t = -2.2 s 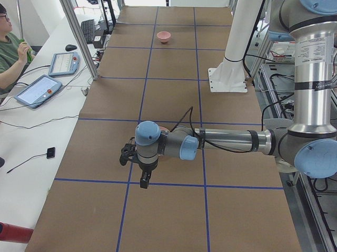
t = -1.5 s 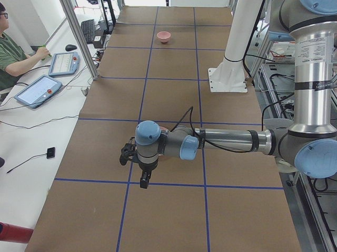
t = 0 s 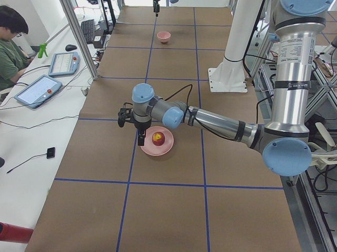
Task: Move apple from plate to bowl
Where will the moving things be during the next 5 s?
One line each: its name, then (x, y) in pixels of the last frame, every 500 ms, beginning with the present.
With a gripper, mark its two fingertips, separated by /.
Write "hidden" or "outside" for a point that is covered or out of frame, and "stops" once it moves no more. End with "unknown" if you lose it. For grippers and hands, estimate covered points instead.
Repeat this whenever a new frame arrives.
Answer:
small pink bowl: (164, 37) (164, 37) (164, 37) (164, 37) (159, 37) (155, 37) (150, 38) (150, 38) (149, 38) (150, 40) (150, 43)
robot's left gripper: (141, 147)/(143, 132) (142, 139)/(143, 125) (141, 139)/(143, 124) (141, 138)/(142, 123) (144, 133)/(145, 120) (150, 134)/(150, 121) (150, 139)/(151, 127) (150, 144)/(151, 131) (152, 144)/(154, 131) (156, 146)/(157, 133) (158, 144)/(159, 133)
robot's right gripper: (157, 15)/(155, 10) (159, 26)/(157, 22) (163, 34)/(160, 30) (163, 35)/(162, 34) (160, 36)/(159, 36) (155, 36)/(155, 35) (151, 35)/(151, 35) (150, 35)/(150, 35) (150, 36)/(150, 35) (150, 36)/(150, 36) (150, 39)/(150, 39)

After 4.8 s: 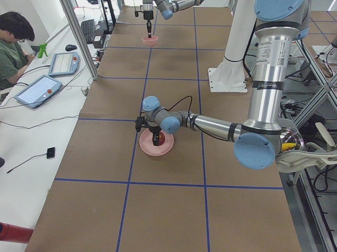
red and yellow apple: (158, 139) (158, 128) (158, 118) (155, 105) (152, 97) (152, 92) (153, 80) (154, 68) (153, 68) (153, 70) (152, 73)
small pink bowl: (150, 40) (150, 46) (150, 51) hidden hidden hidden hidden (152, 75) stops
robot's left gripper: (157, 146)/(158, 134) (159, 140)/(160, 129) (157, 121)/(158, 111) (153, 108)/(153, 98) (152, 102)/(152, 93) (152, 102)/(152, 93) (153, 93)/(152, 84) (155, 76)/(153, 68) (154, 70)/(152, 63) (152, 73)/(150, 66) (153, 76)/(152, 69)
robot's right gripper: (150, 38)/(150, 37) (151, 41)/(151, 41) (150, 50)/(150, 50) (148, 61)/(148, 61) (150, 66)/(150, 66) (151, 69)/(151, 68) (148, 66)/(148, 62) (145, 54)/(146, 48) (149, 46)/(150, 40) (151, 44)/(151, 38) (151, 43)/(152, 38)

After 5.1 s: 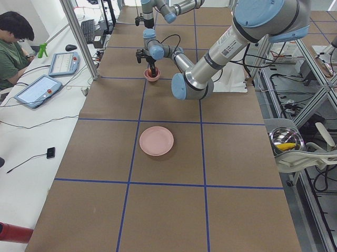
robot's left gripper: (153, 76)/(152, 70) (154, 77)/(151, 69) (151, 74)/(149, 66) (142, 85)/(142, 76) (127, 116)/(128, 104) (121, 161)/(125, 145) (124, 184)/(129, 166) (135, 194)/(138, 175) (139, 191)/(142, 172) (144, 189)/(146, 170) (146, 189)/(147, 170)
robot's right gripper: (152, 43)/(152, 38) (152, 43)/(152, 38) (151, 42)/(152, 36) (150, 32)/(150, 27) (152, 21)/(152, 15) (155, 11)/(156, 6) (160, 7)/(161, 2) (163, 7)/(164, 2) stops

